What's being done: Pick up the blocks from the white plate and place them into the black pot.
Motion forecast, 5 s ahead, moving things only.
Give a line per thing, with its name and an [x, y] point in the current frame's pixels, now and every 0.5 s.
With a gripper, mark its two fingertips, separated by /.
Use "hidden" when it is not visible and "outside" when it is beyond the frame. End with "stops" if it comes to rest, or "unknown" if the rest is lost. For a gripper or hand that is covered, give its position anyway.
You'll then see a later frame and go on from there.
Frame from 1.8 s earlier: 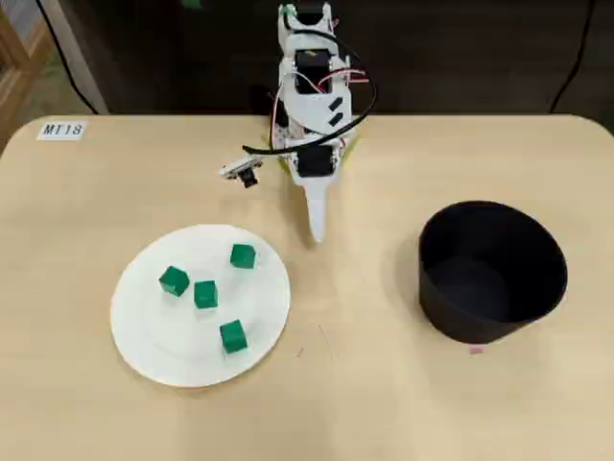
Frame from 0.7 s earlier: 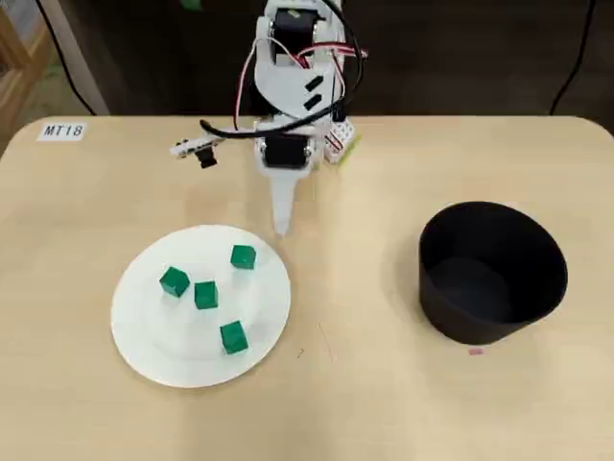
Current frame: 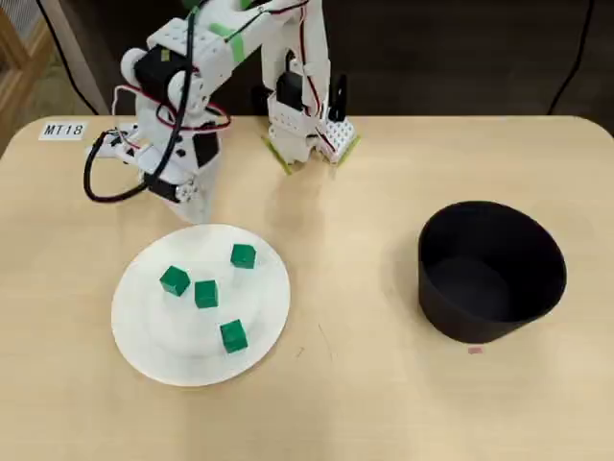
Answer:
green cube: [175, 280] [175, 280] [175, 280] [175, 281] [175, 283] [170, 285] [340, 268] [466, 257] [493, 260] [464, 270] [464, 270]
gripper: [200, 219]/[200, 219] [183, 243]/[159, 269] [185, 247]/[146, 290] [184, 260]/[151, 301] [187, 272]/[167, 298] [177, 283]/[167, 295] [265, 294]/[261, 306] [488, 249]/[503, 255] [497, 266]/[519, 274] [437, 256]/[438, 256] [236, 251]/[236, 251]

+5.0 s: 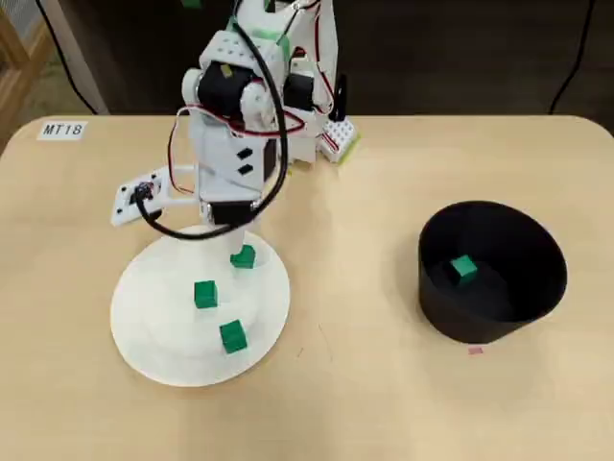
green cube: [205, 294] [205, 294] [205, 294] [205, 294] [205, 292] [225, 289] [368, 274] [459, 251] [504, 284] [500, 300] [493, 292]
gripper: [236, 251]/[236, 251] [208, 270]/[208, 270] [197, 269]/[195, 309] [200, 270]/[198, 311] [206, 277]/[205, 298] [188, 282]/[185, 296] [352, 281]/[360, 291] [474, 247]/[490, 251] [487, 258]/[509, 265] [400, 255]/[400, 256] [240, 271]/[240, 271]

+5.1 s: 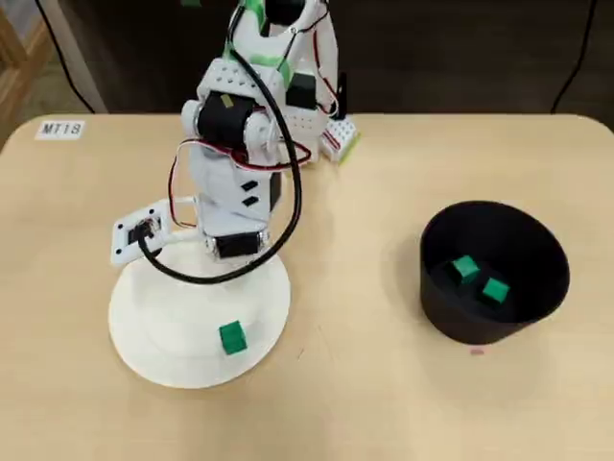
green cube: [233, 336] [233, 336] [233, 336] [233, 336] [233, 338] [232, 346] [231, 354] [249, 344] [435, 249] [500, 252] [473, 280]
gripper: [240, 279]/[240, 279] [240, 291]/[241, 314] [238, 291]/[239, 322] [237, 304]/[237, 344] [237, 318]/[235, 362] [231, 330]/[227, 359] [228, 346]/[225, 361] [231, 351]/[227, 365] [447, 252]/[456, 259] [496, 245]/[512, 251] [427, 275]/[428, 275]

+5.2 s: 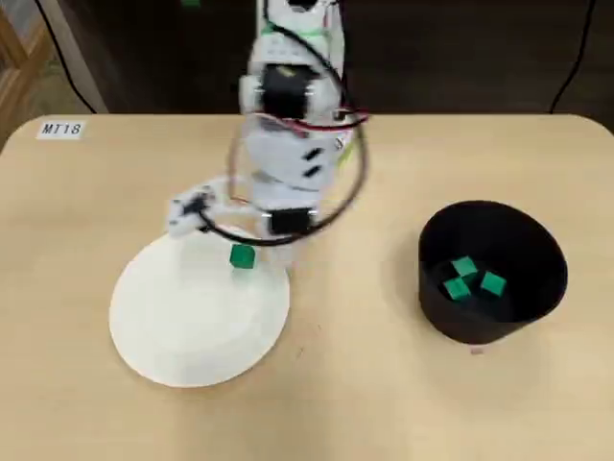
green cube: [243, 255] [243, 255] [243, 255] [245, 257] [252, 263] stops
gripper: [313, 269]/[313, 269] [230, 224]/[230, 224] [249, 211]/[249, 211] [242, 237]/[241, 243] [243, 238]/[238, 268] [247, 251]/[242, 287] [239, 255]/[234, 279] [232, 258]/[232, 258] [225, 245]/[211, 284] [240, 228]/[234, 273] [249, 232]/[248, 279]

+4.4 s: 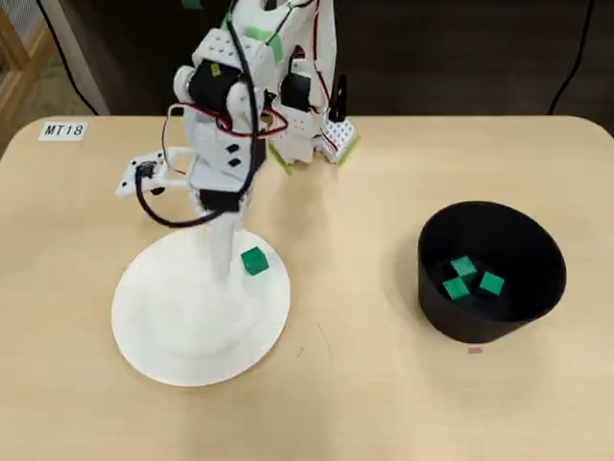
green cube: [254, 260] [254, 260] [254, 260] [254, 260] [254, 260] [253, 260] [250, 259] [244, 278] [352, 259] [497, 228] [494, 247]
gripper: [233, 230]/[222, 272] [249, 233]/[249, 277] [248, 234]/[246, 286] [245, 237]/[243, 288] [255, 240]/[261, 290] [251, 245]/[252, 281] [249, 250]/[248, 264] [228, 269]/[223, 282] [399, 252]/[405, 259] [493, 240]/[506, 242] [499, 262]/[527, 267]

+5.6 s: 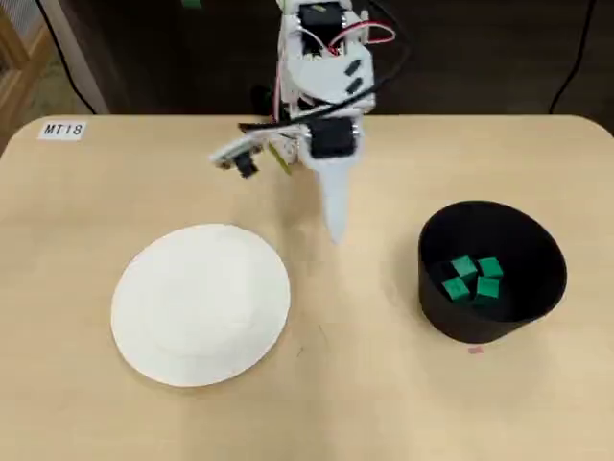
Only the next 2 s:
gripper: [341, 242]/[341, 242] [310, 235]/[310, 235] [301, 240]/[301, 240] stops

